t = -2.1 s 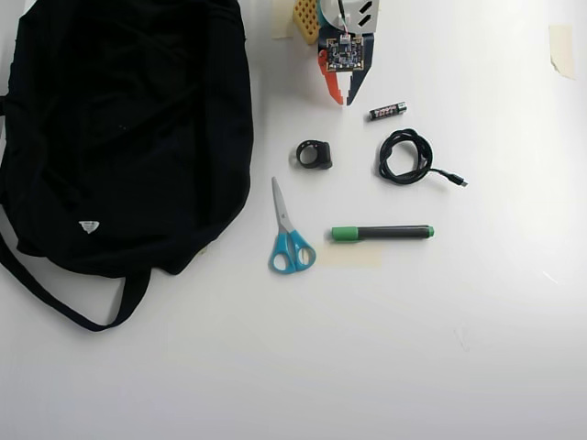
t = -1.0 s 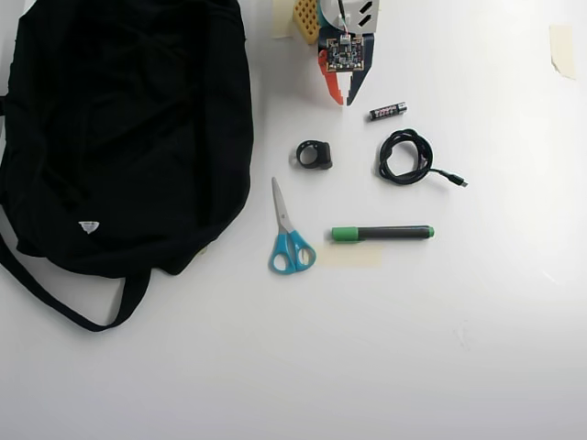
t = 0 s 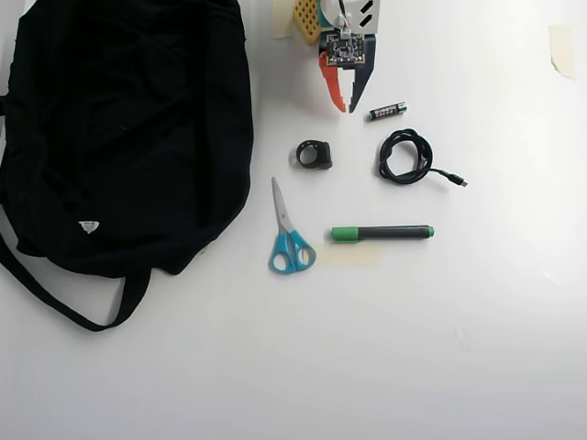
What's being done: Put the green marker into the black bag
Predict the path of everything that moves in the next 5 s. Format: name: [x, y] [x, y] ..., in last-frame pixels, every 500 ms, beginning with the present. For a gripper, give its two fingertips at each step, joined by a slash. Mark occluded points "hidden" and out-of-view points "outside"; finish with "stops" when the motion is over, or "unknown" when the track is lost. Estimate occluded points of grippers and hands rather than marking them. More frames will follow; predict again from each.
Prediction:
gripper: [350, 115]/[350, 115] [364, 139]/[364, 139] [357, 164]/[357, 164] [360, 195]/[360, 195] [363, 226]/[363, 226] [363, 226]/[363, 226] [375, 227]/[375, 227] [370, 213]/[370, 213] [365, 163]/[365, 163] [373, 146]/[372, 146] [371, 137]/[371, 137]

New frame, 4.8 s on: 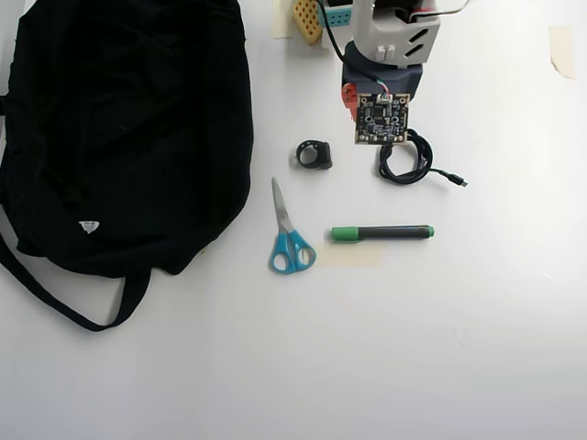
gripper: [374, 140]/[373, 140] [371, 134]/[371, 134] [371, 134]/[371, 135] [375, 154]/[375, 154] [383, 153]/[383, 153] [402, 170]/[402, 170] [393, 185]/[393, 185] [392, 201]/[392, 201] [387, 201]/[387, 201] [388, 217]/[388, 217] [390, 227]/[390, 227]

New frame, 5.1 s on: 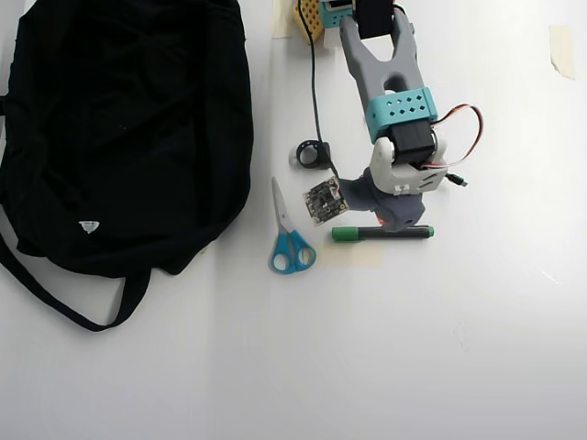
gripper: [391, 232]/[391, 232] [409, 240]/[409, 240] [422, 218]/[422, 218] [405, 224]/[396, 225] [412, 242]/[402, 244] [405, 245]/[386, 247] [400, 246]/[381, 248] [397, 251]/[377, 252] [395, 250]/[375, 251] stops

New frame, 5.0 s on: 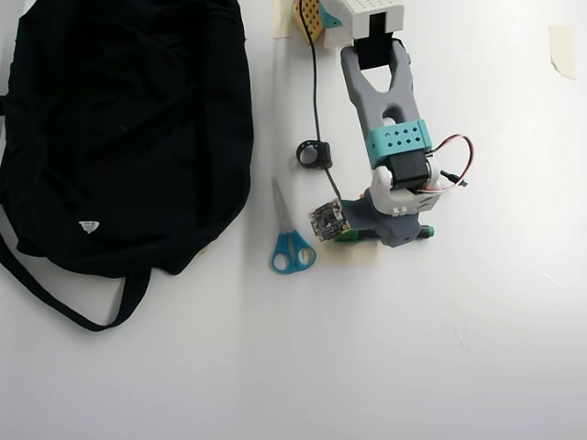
gripper: [392, 247]/[372, 249] [392, 247]/[372, 249] [389, 249]/[370, 250] [396, 263]/[366, 265] [402, 277]/[371, 279] [398, 267]/[368, 269] [394, 263]/[365, 266] [391, 258]/[363, 260] [393, 257]/[367, 259] [392, 254]/[371, 256] [392, 250]/[377, 251]

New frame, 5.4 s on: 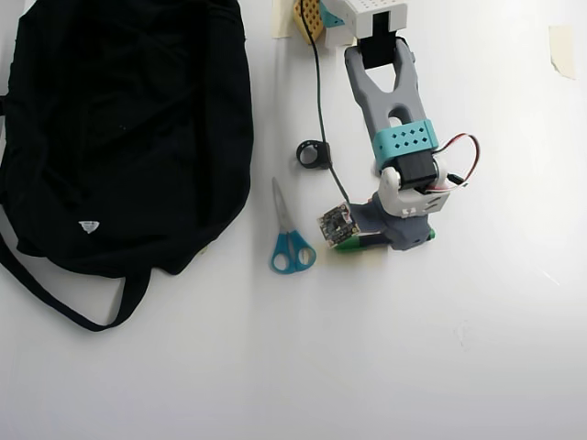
green marker: [384, 239] [384, 237] [384, 232] [382, 227] hidden hidden [385, 187] hidden [393, 182] [355, 160] [307, 131]
gripper: [388, 238]/[374, 240] [386, 232]/[378, 233] [386, 232]/[380, 232] [383, 216]/[377, 217] [383, 199]/[377, 200] [391, 205]/[385, 205] [397, 204]/[391, 205] [390, 195]/[384, 197] [390, 193]/[384, 197] [404, 169]/[398, 172] [319, 147]/[312, 149]

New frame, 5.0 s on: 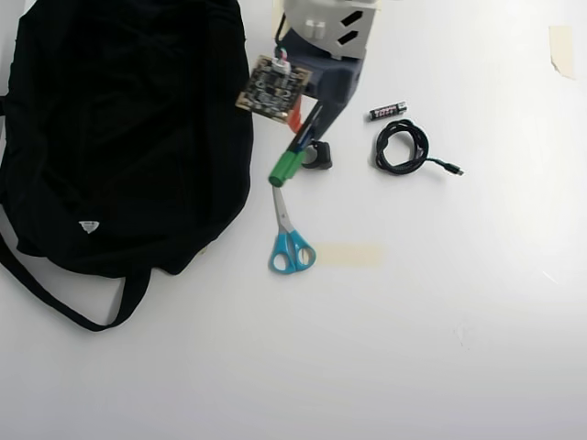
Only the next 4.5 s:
green marker: [307, 131] [249, 121] [191, 111] [144, 103] stops
gripper: [319, 147]/[312, 149] [194, 94]/[186, 91] [124, 47]/[119, 42] [201, 136]/[190, 132] [350, 148]/[350, 148] [367, 112]/[367, 112] [360, 115]/[360, 115] [350, 108]/[350, 108] [349, 102]/[349, 102] [349, 102]/[349, 102]

